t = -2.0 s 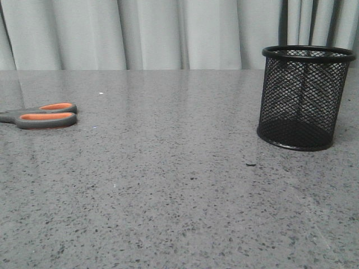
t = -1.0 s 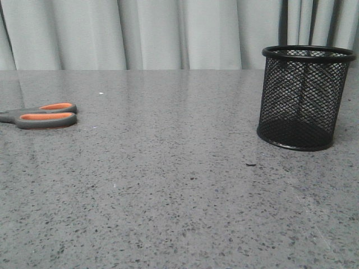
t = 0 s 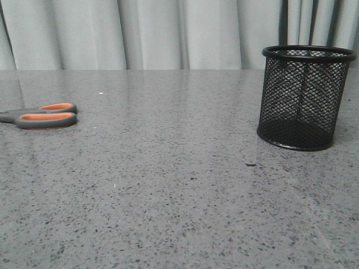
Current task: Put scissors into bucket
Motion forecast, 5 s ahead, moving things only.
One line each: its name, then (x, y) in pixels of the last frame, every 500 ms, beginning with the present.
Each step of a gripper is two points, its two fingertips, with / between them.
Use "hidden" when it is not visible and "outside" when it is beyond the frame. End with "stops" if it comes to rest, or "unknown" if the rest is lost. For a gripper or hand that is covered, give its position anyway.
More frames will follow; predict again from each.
grey and orange scissors: (35, 116) (35, 116) (35, 116) (35, 116) (35, 116) (35, 116) (35, 116) (35, 116) (35, 116) (38, 107) (40, 100)
robot's left gripper: outside outside outside outside outside outside outside outside (7, 110)/outside (9, 122)/(2, 127) (3, 74)/outside

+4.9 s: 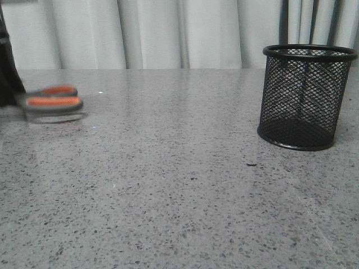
grey and orange scissors: (40, 100) hidden hidden hidden hidden hidden hidden (295, 7) (316, 19) (319, 41) (318, 54)
robot's left gripper: (7, 101)/(1, 105) outside outside outside outside outside outside outside stops

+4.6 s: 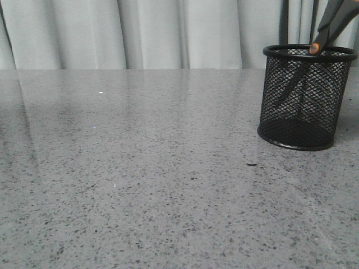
grey and orange scissors: (318, 46) (318, 57) (318, 67) (318, 72) stops

